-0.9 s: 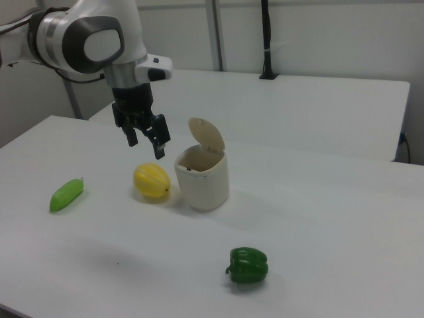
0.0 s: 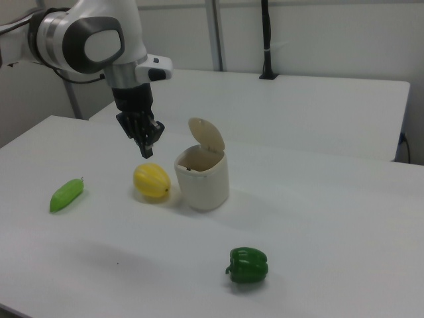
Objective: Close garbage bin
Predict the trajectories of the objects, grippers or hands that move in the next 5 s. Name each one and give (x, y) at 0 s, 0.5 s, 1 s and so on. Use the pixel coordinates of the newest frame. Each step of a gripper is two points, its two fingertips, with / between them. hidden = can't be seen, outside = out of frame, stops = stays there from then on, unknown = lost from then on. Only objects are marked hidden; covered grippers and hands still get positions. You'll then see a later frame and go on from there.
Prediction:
cream garbage bin lid: (207, 135) (207, 135) (207, 135) (206, 135) (206, 136) (204, 144) (203, 151) (201, 157) stops
black robot gripper: (145, 156)/(148, 157) (168, 132)/(171, 133) (190, 108)/(193, 108) (197, 107)/(200, 107) (196, 118)/(198, 119) (192, 135)/(195, 136) (188, 153)/(191, 154) (185, 164)/(189, 165) (185, 156)/(188, 157) (178, 148)/(184, 151) (154, 142)/(168, 149)

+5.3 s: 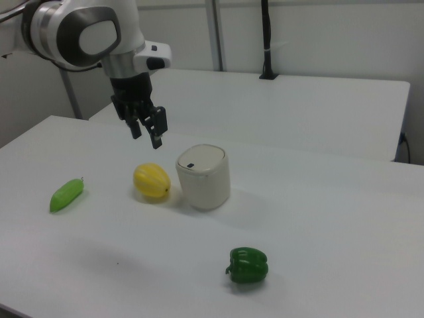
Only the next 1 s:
black robot gripper: (137, 137)/(157, 147) (132, 139)/(156, 151) (128, 141)/(156, 155)

